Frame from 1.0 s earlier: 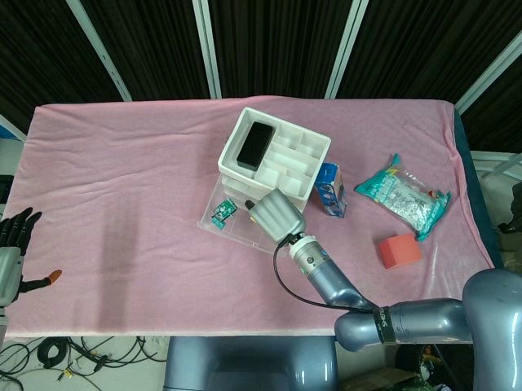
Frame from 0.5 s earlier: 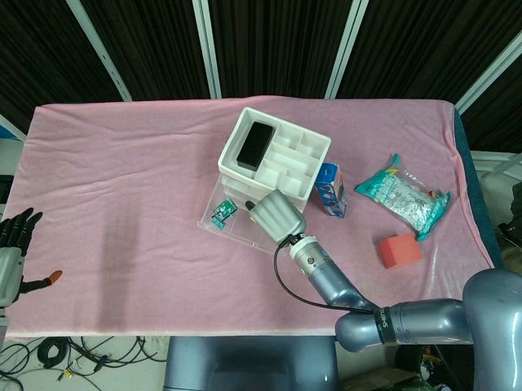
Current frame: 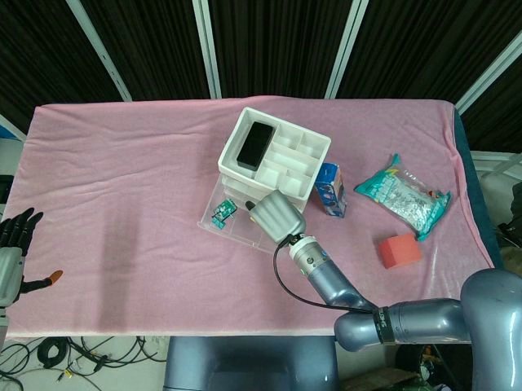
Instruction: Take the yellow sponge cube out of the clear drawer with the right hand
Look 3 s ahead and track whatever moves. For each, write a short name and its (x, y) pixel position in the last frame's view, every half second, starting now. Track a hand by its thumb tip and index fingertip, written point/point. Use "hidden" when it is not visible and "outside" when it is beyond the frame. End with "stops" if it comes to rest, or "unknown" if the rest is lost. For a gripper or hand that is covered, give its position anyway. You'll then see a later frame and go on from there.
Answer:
yellow sponge cube: (258, 218) hidden (259, 218) (284, 196) (382, 208) (383, 246) (372, 267)
right robot hand: (261, 226)/(250, 209) (261, 227)/(251, 210) (262, 226)/(251, 208) (289, 205)/(279, 184) (387, 219)/(384, 195) (388, 255)/(384, 233) (377, 275)/(369, 249)

